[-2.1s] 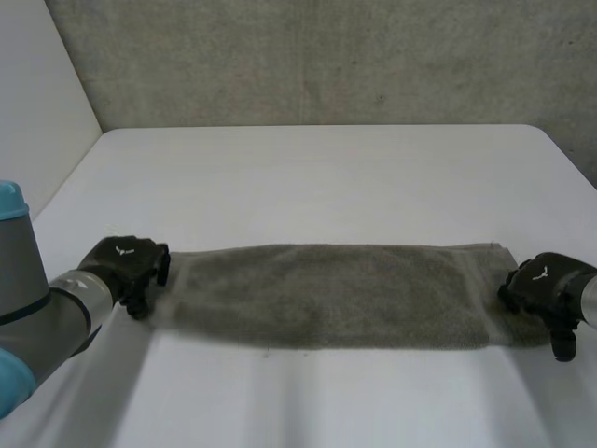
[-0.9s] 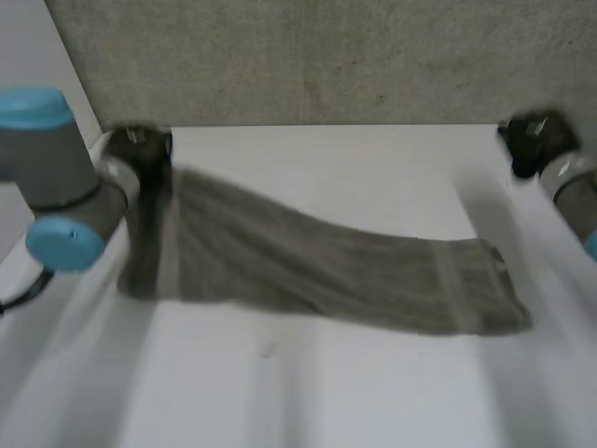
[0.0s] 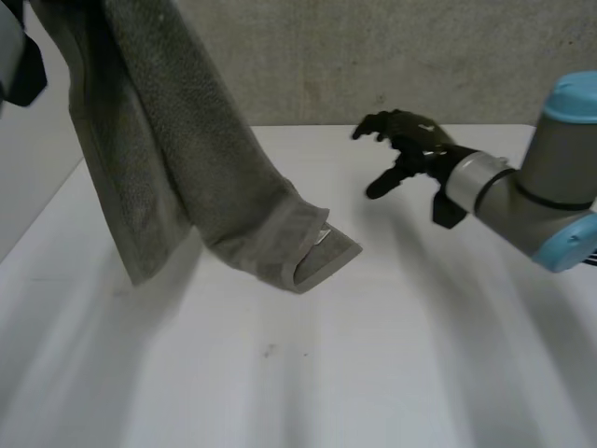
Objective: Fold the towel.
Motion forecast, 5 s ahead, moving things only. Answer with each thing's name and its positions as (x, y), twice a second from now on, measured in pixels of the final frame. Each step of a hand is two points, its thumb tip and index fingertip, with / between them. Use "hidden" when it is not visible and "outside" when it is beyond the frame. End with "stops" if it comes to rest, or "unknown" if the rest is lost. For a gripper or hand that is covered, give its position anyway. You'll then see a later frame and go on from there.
gray towel: (185, 154) (192, 162) (370, 240) (308, 162) (307, 197) (307, 231) (307, 217) (308, 191) (307, 152) (305, 61) (295, 197)
left five-fingered robot hand: outside outside (162, 259)/(172, 244) (172, 105)/(178, 91) (156, 162)/(161, 147) (140, 218)/(144, 203) (116, 192)/(123, 171) (89, 145)/(101, 117) (73, 98)/(87, 68) (100, 53)/(108, 33) (147, 233)/(153, 218)
right five-fingered robot hand: (370, 193)/(354, 136) (306, 212)/(304, 168) (439, 186)/(412, 162) (402, 101)/(392, 81) (422, 167)/(413, 138) (442, 234)/(435, 195) (490, 199)/(481, 163) (546, 138)/(534, 110) (581, 82)/(567, 60) (532, 43)/(524, 25) (447, 229)/(427, 203)

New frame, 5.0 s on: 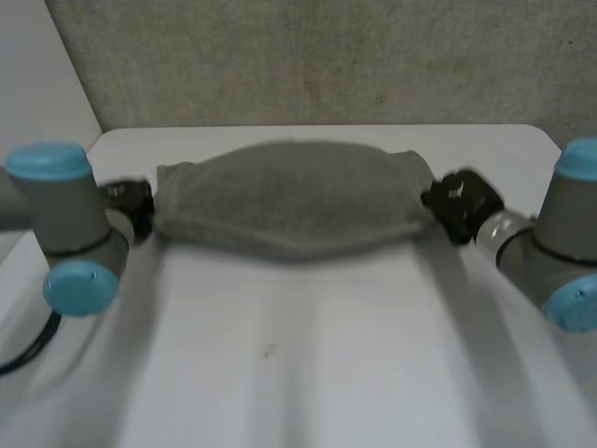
gray towel: (295, 197) (298, 239) (287, 248) (288, 249) (293, 246) (297, 244) (298, 247) (298, 255) (298, 263) stops
left five-fingered robot hand: (147, 233)/(153, 218) (119, 282)/(139, 204) (138, 301)/(163, 238) (131, 339)/(152, 287) (131, 328)/(149, 290) (131, 318)/(145, 294) (133, 302)/(148, 276) (138, 282)/(154, 244) (142, 262)/(161, 212) (146, 257)/(161, 194) (151, 263)/(157, 186)
right five-fingered robot hand: (447, 229)/(427, 203) (484, 299)/(460, 272) (484, 307)/(460, 279) (483, 312)/(458, 283) (482, 314)/(456, 285) (481, 316)/(455, 287) (472, 298)/(446, 270) (458, 269)/(433, 241) (444, 239)/(419, 211) (460, 244)/(439, 220) (495, 273)/(481, 253)

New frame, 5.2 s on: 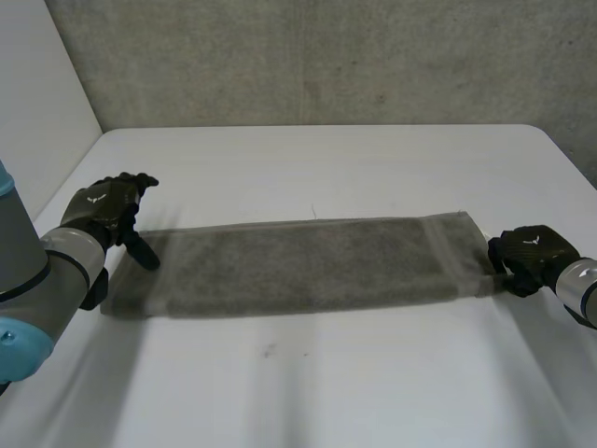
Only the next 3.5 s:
gray towel: (301, 266) (378, 277) (427, 285) (406, 286) (385, 287) (361, 287) (340, 293) (323, 299)
left five-fingered robot hand: (153, 265)/(156, 183) (160, 244)/(163, 154) (254, 274)/(282, 180) (259, 297)/(284, 207) (265, 320)/(287, 234) (272, 328)/(293, 244) (283, 290)/(298, 202) (291, 260)/(302, 168)
right five-fingered robot hand: (509, 285)/(497, 267) (595, 275)/(591, 259) outside outside outside (468, 292)/(442, 256) (427, 283)/(399, 218) (395, 276)/(365, 189)

